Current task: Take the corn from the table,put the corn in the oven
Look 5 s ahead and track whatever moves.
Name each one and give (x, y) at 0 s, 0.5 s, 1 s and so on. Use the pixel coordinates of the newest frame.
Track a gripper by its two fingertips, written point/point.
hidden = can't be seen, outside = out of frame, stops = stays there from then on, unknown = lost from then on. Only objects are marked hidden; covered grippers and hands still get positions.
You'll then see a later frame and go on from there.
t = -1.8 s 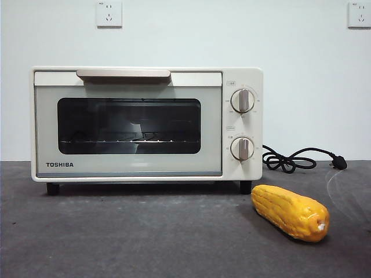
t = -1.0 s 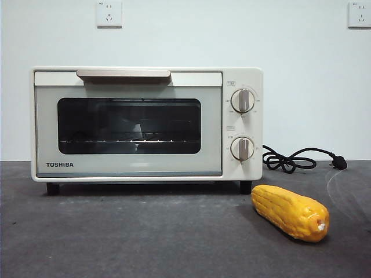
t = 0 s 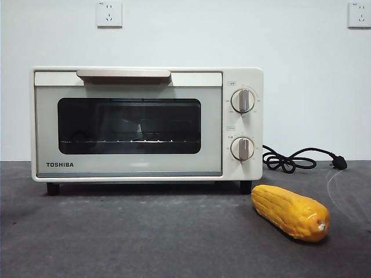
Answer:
yellow corn cob: (290, 213) (290, 213) (290, 213) (290, 213) (290, 213) (290, 213) (290, 213) (275, 192) (234, 124) (211, 44) hidden
left gripper: outside outside outside (7, 55)/(8, 49) (17, 38)/(19, 33) (24, 15)/(26, 11) outside (33, 4)/(36, 1) (62, 16)/(65, 12) (94, 32)/(97, 28) (110, 56)/(113, 52)
right gripper: outside outside outside (313, 97)/(338, 118) (263, 110)/(309, 127) (253, 170)/(309, 173) (262, 215)/(314, 208) (257, 202)/(295, 190) (218, 130)/(256, 124) (193, 43)/(239, 48) outside

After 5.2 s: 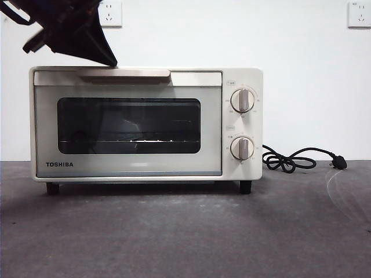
yellow corn cob: hidden hidden hidden hidden hidden (111, 40) (95, 87) (105, 118) (123, 129) (120, 134) (120, 134)
oven door with glass window: (128, 123) (127, 123) (122, 129) (118, 178) (116, 192) stops
left gripper: (113, 66)/(117, 63) (115, 71)/(119, 68) (115, 94)/(121, 90) (89, 82)/(96, 79) outside outside outside outside outside outside outside
right gripper: outside outside outside outside outside (99, 48)/(126, 43) (95, 102)/(113, 84) (110, 132)/(122, 112) (126, 142)/(139, 117) (118, 146)/(145, 107) (108, 145)/(137, 104)

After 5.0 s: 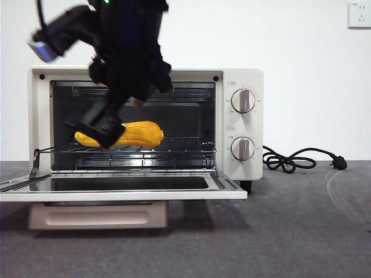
yellow corn cob: (120, 134) (120, 134) (120, 134) (120, 134) (120, 134) (120, 134) (120, 134) (123, 128) (129, 129) stops
oven door with glass window: (116, 192) (116, 192) (116, 192) (116, 192) (116, 192) (116, 192) (116, 190) (118, 159) (127, 128) (128, 123) (128, 123)
left gripper: outside outside outside (28, 56)/(34, 52) outside outside outside outside (27, 93)/(31, 89) (16, 72)/(20, 69) outside
right gripper: (108, 145)/(137, 104) (85, 97)/(112, 69) outside outside outside outside outside outside outside outside outside

